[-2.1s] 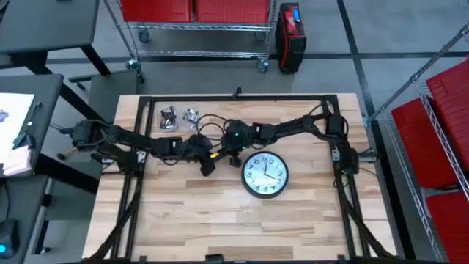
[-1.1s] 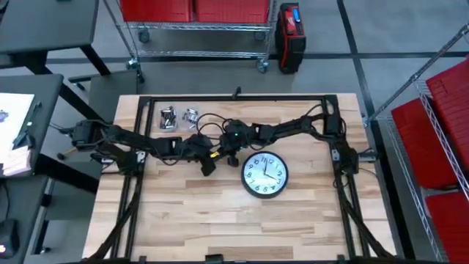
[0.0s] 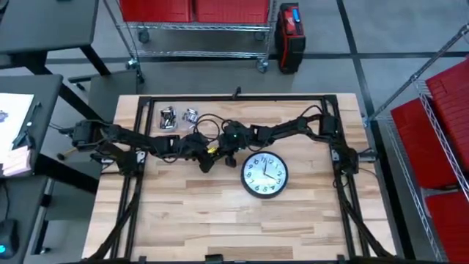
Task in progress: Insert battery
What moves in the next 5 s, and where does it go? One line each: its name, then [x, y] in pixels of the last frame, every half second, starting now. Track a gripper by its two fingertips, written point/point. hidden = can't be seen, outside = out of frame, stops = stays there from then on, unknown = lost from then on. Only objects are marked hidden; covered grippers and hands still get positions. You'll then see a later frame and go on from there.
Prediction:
left gripper: [213, 157]/[212, 154] [214, 157]/[213, 155] [214, 155]/[212, 153] [207, 143]/[205, 140] [196, 118]/[195, 115] [187, 111]/[185, 106] [188, 113]/[186, 106] [191, 118]/[189, 110] [190, 121]/[189, 114] [190, 122]/[188, 116] [189, 121]/[188, 118]
right gripper: [219, 155]/[217, 152] [219, 155]/[217, 152] [218, 151]/[216, 148] [224, 137]/[223, 134] [237, 115]/[237, 113] [239, 102]/[239, 100] [255, 111]/[254, 109] [262, 109]/[261, 106] [265, 107]/[265, 104] stops

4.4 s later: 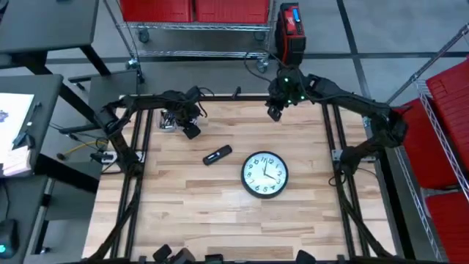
silver battery: hidden hidden hidden hidden [215, 67] [225, 65] [237, 61] [241, 60] stops
left gripper: [190, 122]/[188, 116] [190, 122]/[188, 119] [188, 117]/[186, 114] [189, 100]/[188, 98] [213, 76]/[211, 73] [227, 68]/[225, 65] [239, 64]/[237, 61] [243, 63]/[241, 60] [245, 63]/[242, 60] [245, 63]/[242, 60] [245, 66]/[240, 60]
right gripper: [266, 106]/[265, 103] [266, 106]/[265, 103] [266, 106]/[265, 103] [263, 100]/[262, 95] [246, 82]/[248, 77] [242, 76]/[245, 69] [241, 72]/[246, 63] [242, 70]/[247, 60] [244, 68]/[248, 60] stops

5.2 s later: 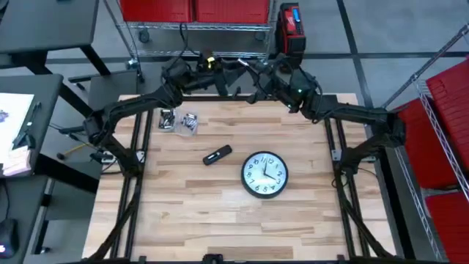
silver battery: [243, 62] [237, 84] [231, 107] [220, 141] [214, 154] hidden hidden hidden hidden hidden hidden
left gripper: [245, 69]/[238, 61] [215, 102]/[211, 96] [192, 133]/[190, 129] [196, 158]/[194, 153] [204, 164]/[201, 159] [207, 163]/[204, 159] [208, 162]/[206, 159] [209, 161]/[207, 158] [210, 158]/[207, 155] [210, 154]/[207, 150] [209, 152]/[207, 148]
right gripper: [245, 65]/[248, 62] [240, 87]/[241, 83] [233, 111]/[234, 106] [224, 143]/[222, 140] [217, 155]/[215, 152] [214, 157]/[212, 154] [213, 157]/[211, 154] [214, 156]/[212, 153] [214, 153]/[212, 150] [213, 150]/[211, 147] [212, 150]/[210, 147]

